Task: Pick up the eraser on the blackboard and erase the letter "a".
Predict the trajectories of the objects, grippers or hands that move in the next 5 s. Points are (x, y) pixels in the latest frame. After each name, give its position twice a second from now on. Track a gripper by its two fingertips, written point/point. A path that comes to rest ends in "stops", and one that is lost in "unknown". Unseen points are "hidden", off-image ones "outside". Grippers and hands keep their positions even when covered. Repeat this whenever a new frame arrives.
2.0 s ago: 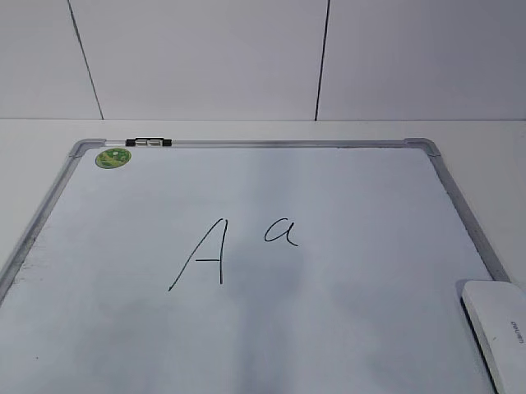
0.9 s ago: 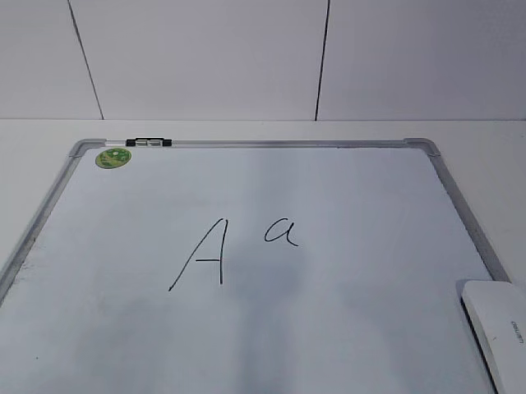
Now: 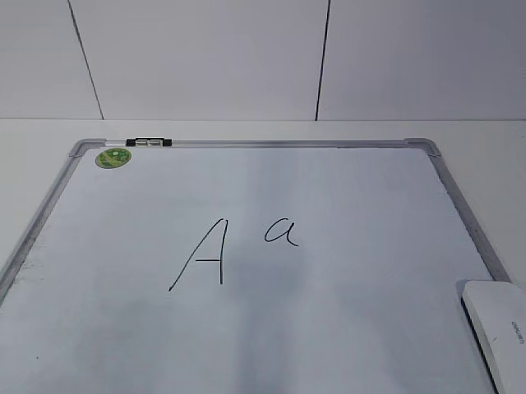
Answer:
robot's right gripper: outside outside outside outside outside outside outside outside outside outside (520, 345)/outside

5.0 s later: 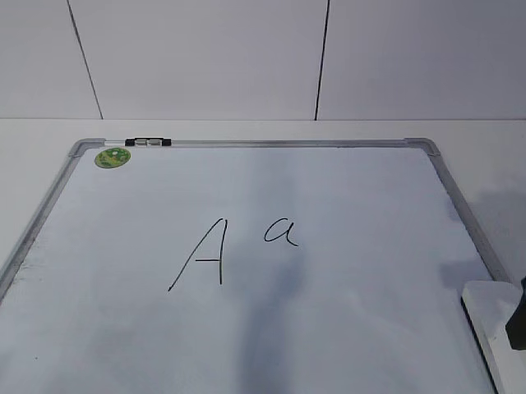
robot's right gripper: (519, 346)/outside (508, 352)/outside (498, 343)/outside (502, 350)/outside (500, 337)/outside (504, 346)/outside (492, 344)/outside (490, 338)/outside (489, 334)/outside (488, 333)/outside (484, 335)/outside

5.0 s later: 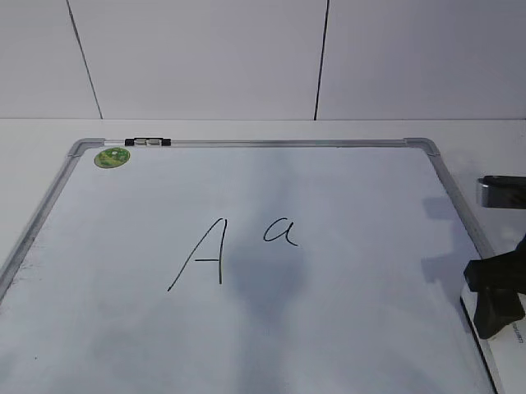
white whiteboard eraser: (510, 344) (510, 344) (510, 344) (510, 344) (510, 344) (510, 344) (511, 341) (514, 331) (519, 322) (513, 310) (509, 311)
robot's right gripper: (484, 335)/outside (480, 337)/outside (474, 333)/outside (474, 335)/outside (476, 335)/outside (476, 335)/outside (477, 337)/outside (481, 323)/outside (490, 312)/outside (480, 296)/outside (475, 297)/outside

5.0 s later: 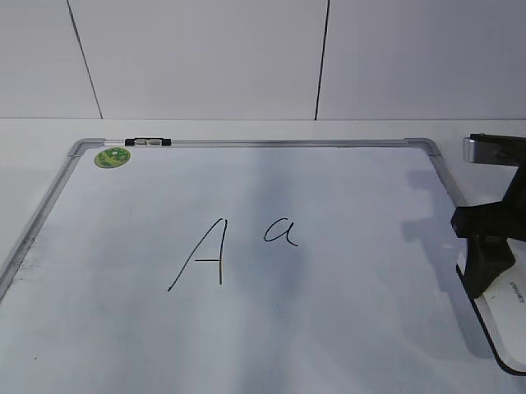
white whiteboard eraser: (509, 311) (507, 312) (507, 312) (507, 312) (506, 313) (506, 313) (505, 313) (483, 302) (418, 236) (358, 229) (335, 224)
robot's left gripper: outside outside (14, 220)/(36, 222) (28, 243)/(48, 244) (34, 248)/(55, 249) (41, 248)/(51, 249) (47, 252)/(49, 252) stops
robot's right gripper: (475, 297)/outside (472, 297)/outside (472, 298)/outside (472, 298)/outside (471, 298)/outside (471, 298)/outside (469, 298)/outside (461, 298)/(517, 299) (387, 227)/(433, 220) (320, 226)/(361, 215) (304, 222)/(344, 212)

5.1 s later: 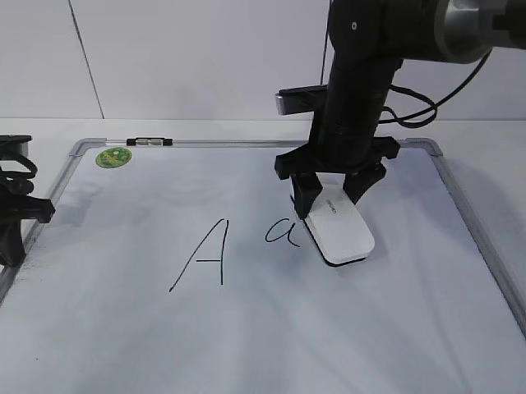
white whiteboard eraser: (332, 222) (328, 235) (322, 233) (317, 230) (305, 238) (294, 245) (295, 245) (297, 244) (301, 239) (306, 235) (308, 232)
robot's right gripper: (301, 217)/(341, 208) (296, 229)/(335, 220) (286, 222)/(325, 214) (284, 227)/(322, 219) (267, 238)/(305, 228) (260, 243)/(298, 230) (265, 241)/(303, 227) (269, 239)/(307, 226) (284, 230)/(322, 219) (279, 233)/(317, 221) (267, 239)/(304, 224)

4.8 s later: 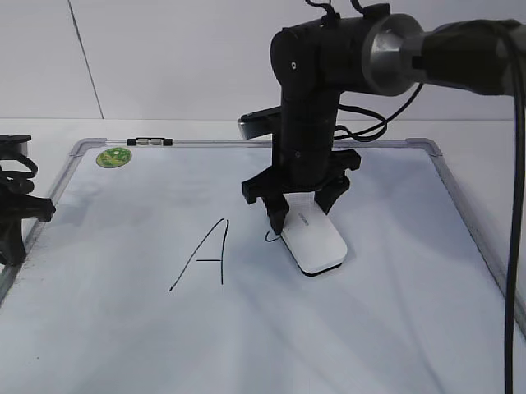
white whiteboard eraser: (308, 232) (308, 232) (308, 232) (313, 229) (330, 213) (344, 147) (417, 109) (523, 133) (517, 185) (499, 215) (483, 219)
robot's right gripper: (274, 235)/(312, 221) (258, 245)/(296, 229) (259, 244)/(297, 228) (285, 229)/(323, 218) (295, 215)/(334, 205) (308, 138)/(352, 131) (373, 97)/(424, 92) (486, 119)/outside (490, 168)/outside (464, 213)/(518, 208) (451, 205)/(500, 205)

